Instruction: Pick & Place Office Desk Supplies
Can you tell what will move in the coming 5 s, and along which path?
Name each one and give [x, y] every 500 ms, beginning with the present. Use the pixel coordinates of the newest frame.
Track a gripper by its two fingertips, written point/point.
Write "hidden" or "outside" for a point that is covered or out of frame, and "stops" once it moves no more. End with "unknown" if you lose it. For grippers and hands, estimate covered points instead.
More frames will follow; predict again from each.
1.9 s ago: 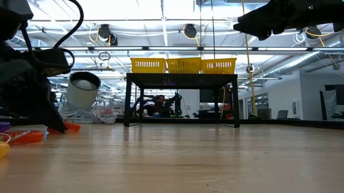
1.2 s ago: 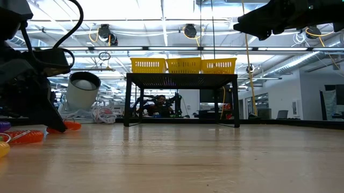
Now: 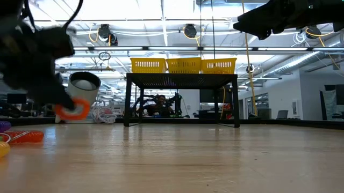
orange spiral wrist keychain: [72, 109] [88, 66] [105, 22] [114, 8] [115, 10] [119, 17] [121, 25] [131, 37] hidden hidden hidden
robot's left gripper: [76, 108]/[75, 105] [106, 13]/[104, 8] outside [116, 1]/outside [119, 6]/[118, 3] [122, 13]/[122, 10] [125, 23]/[126, 21] [136, 34]/[137, 33] [151, 47]/[153, 46] [151, 57]/[154, 56] [146, 48]/[154, 45]
robot's right gripper: [239, 19]/[236, 26] [239, 19]/[236, 26] [242, 18]/[238, 26] [260, 26]/[254, 34] [270, 33]/[263, 41] [273, 43]/[264, 52] stops

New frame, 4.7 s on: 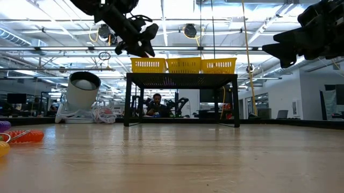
robot's left gripper: [149, 58]/[155, 55] [139, 33]/[146, 28] [119, 21]/[124, 15] [101, 36]/[105, 28] [93, 45]/[95, 39] [94, 43]/[92, 34] [97, 61]/[93, 49] [111, 72]/[110, 62] [116, 97]/[116, 94] [71, 117]/[71, 109] [56, 104]/[62, 88]

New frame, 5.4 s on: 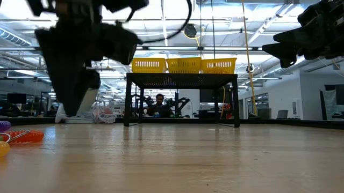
orange spiral wrist keychain: [23, 137] [23, 137] [23, 137] [44, 133] [92, 125] [134, 106] [163, 91] [166, 85] [141, 84] [127, 77] [126, 62]
robot's left gripper: [72, 115]/[64, 103] [35, 125]/[26, 126] [32, 133]/[23, 135] [32, 139]/[28, 139] [66, 135]/[66, 135] [124, 104]/[124, 103] [158, 100]/[158, 100] [164, 89]/[164, 89] [135, 82]/[135, 82] [122, 80]/[122, 79] [121, 64]/[121, 63]

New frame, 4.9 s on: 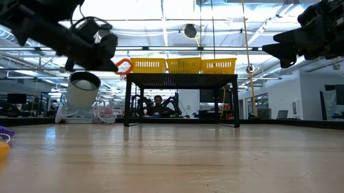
orange spiral wrist keychain: [124, 67] [137, 41] [142, 39] [152, 49] [150, 64] hidden hidden hidden hidden hidden hidden
robot's left gripper: [118, 69]/[119, 69] [131, 42]/[131, 42] [138, 38]/[138, 39] [147, 48]/[147, 48] [146, 62]/[146, 62] [149, 62]/[151, 62] [148, 61]/[153, 62] [130, 52]/[134, 53] [107, 75]/[111, 74] [111, 83]/[112, 78] [114, 67]/[107, 57]

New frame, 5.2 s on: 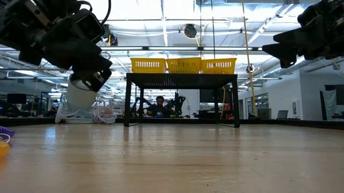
purple spiral wrist keychain: [4, 132] [4, 132] [4, 132] [4, 132] [4, 132] [2, 134] [2, 134] [3, 134] [5, 134] [9, 134] [71, 114]
robot's left gripper: [111, 63]/[101, 51] [116, 68]/[108, 56] [93, 76]/[88, 59] [66, 71]/[63, 52] [0, 118]/outside [1, 131]/outside outside outside [2, 151]/outside [20, 147]/[20, 147] [103, 104]/[103, 104]

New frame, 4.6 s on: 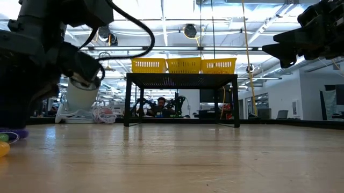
purple spiral wrist keychain: [10, 134] [86, 109] [137, 94] [128, 96] [116, 90] [111, 83] [113, 74] [124, 54] [140, 47] [147, 56] hidden
robot's left gripper: [29, 140]/[29, 141] [108, 102]/[108, 102] [149, 85]/[149, 85] [138, 90]/[138, 90] [119, 82]/[119, 81] [112, 81]/[112, 81] [115, 71]/[115, 71] [126, 49]/[126, 49] [144, 40]/[144, 40] [148, 53]/[148, 53] [151, 60]/[152, 60]

